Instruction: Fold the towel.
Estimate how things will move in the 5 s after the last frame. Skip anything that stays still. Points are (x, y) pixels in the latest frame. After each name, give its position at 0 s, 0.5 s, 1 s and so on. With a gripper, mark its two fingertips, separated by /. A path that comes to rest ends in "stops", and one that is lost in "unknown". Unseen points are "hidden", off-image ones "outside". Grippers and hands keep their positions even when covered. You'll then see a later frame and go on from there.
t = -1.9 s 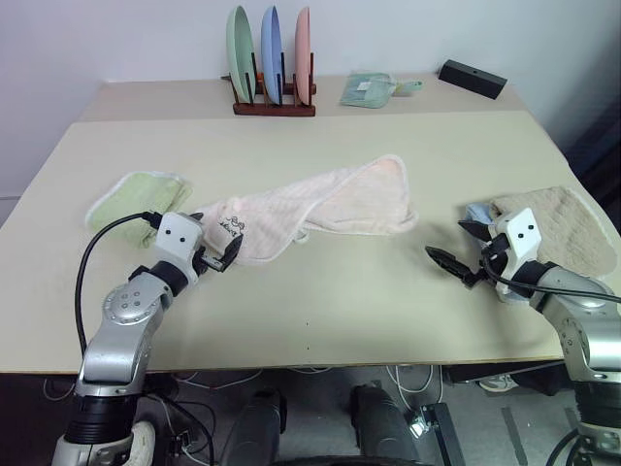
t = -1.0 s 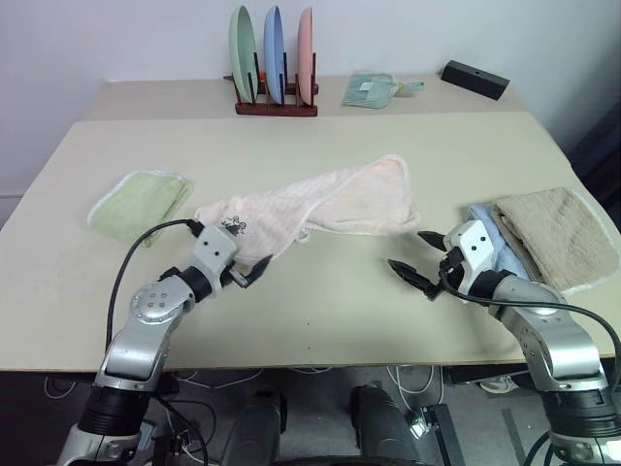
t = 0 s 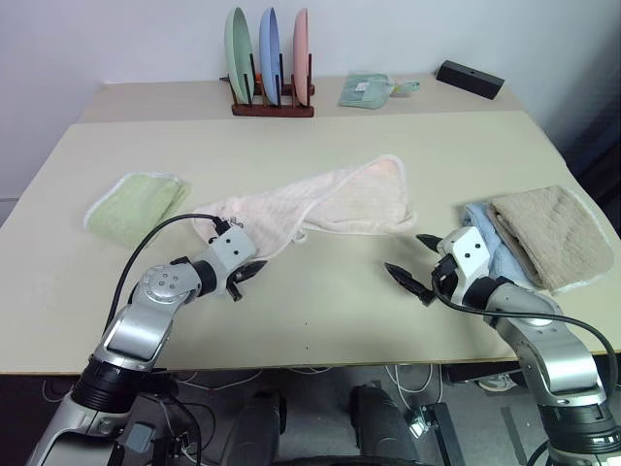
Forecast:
pink towel: (315, 207) (305, 212) (295, 216) (288, 211) (292, 171) (300, 111) (304, 179) (306, 230) (303, 224) (303, 218) (303, 217)
left gripper: (256, 251)/(268, 261) (238, 253)/(247, 260) (219, 255)/(225, 260) (206, 237)/(210, 240) (181, 144)/(185, 146) (153, 56)/(157, 58) (170, 164)/(174, 166) (188, 229)/(191, 232) (198, 213)/(201, 215) (170, 187)/(202, 195) (239, 203)/(267, 228)
right gripper: (416, 235)/(384, 262) (410, 211)/(385, 244) (403, 188)/(385, 226) (398, 163)/(388, 196) (423, 117)/(418, 132) (461, 56)/(459, 60) (454, 159)/(452, 164) (446, 217)/(445, 221) (419, 199)/(418, 204) (461, 164)/(440, 193) (432, 229)/(399, 237)

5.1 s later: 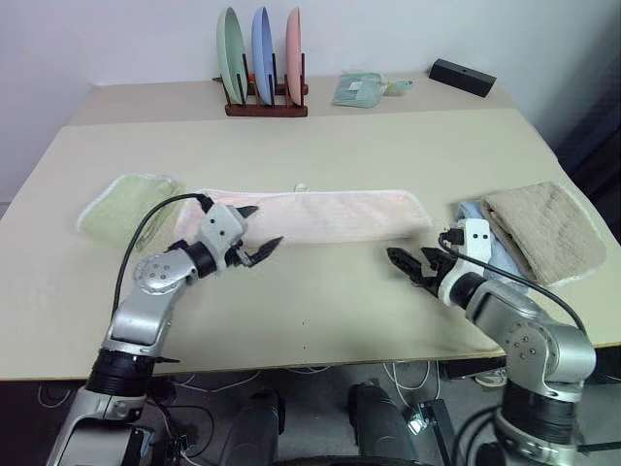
pink towel: (303, 217) (303, 217) (317, 218) (325, 219) (307, 221) (307, 222) (307, 222) (307, 222) (306, 222) (305, 222) (300, 220)
left gripper: (258, 208)/(283, 237) (302, 237)/(322, 273) (296, 243)/(317, 278) (295, 243)/(315, 278) (291, 239)/(312, 272) (279, 237)/(303, 265) (271, 236)/(298, 261) (262, 243)/(290, 266) (247, 238)/(267, 253) (232, 232)/(243, 240) (214, 222)/(218, 224)
right gripper: (421, 248)/(387, 249) (406, 227)/(400, 218) (433, 221)/(429, 216) (419, 215)/(415, 215) (360, 216)/(356, 219) (364, 202)/(360, 205) (358, 202)/(354, 205) (355, 206)/(347, 213) (351, 205)/(338, 224) (346, 204)/(329, 235) (343, 205)/(321, 247)

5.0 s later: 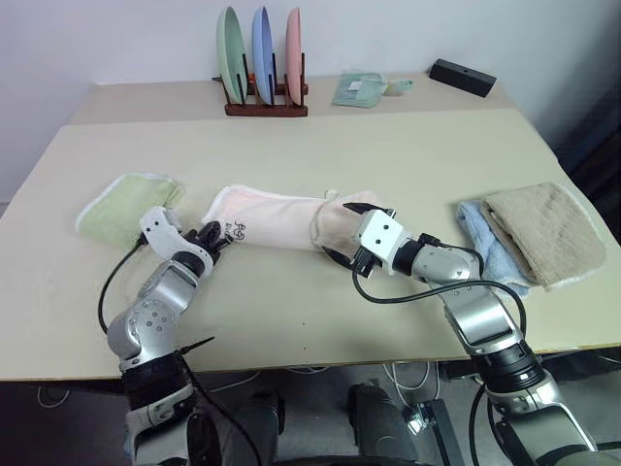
pink towel: (300, 220) (321, 218) (342, 224) (343, 224) (345, 224) (343, 225) (343, 225) (344, 225) (327, 221) (218, 196) (110, 171)
left gripper: (214, 222)/(218, 224) (279, 185)/(283, 188) (368, 232)/(371, 235) (357, 207)/(386, 234) (278, 177)/(285, 179) (327, 215)/(332, 218) (314, 221)/(324, 226) (278, 223)/(307, 230) (293, 222)/(316, 226) (196, 198)/(210, 200) (99, 173)/(104, 174)
right gripper: (343, 205)/(321, 247) (358, 202)/(336, 242) (425, 208)/(396, 243) (424, 209)/(395, 244) (404, 181)/(400, 184) (343, 224)/(339, 228) (351, 221)/(342, 231) (370, 200)/(341, 238) (355, 214)/(332, 254) (363, 209)/(339, 249) (371, 205)/(345, 244)

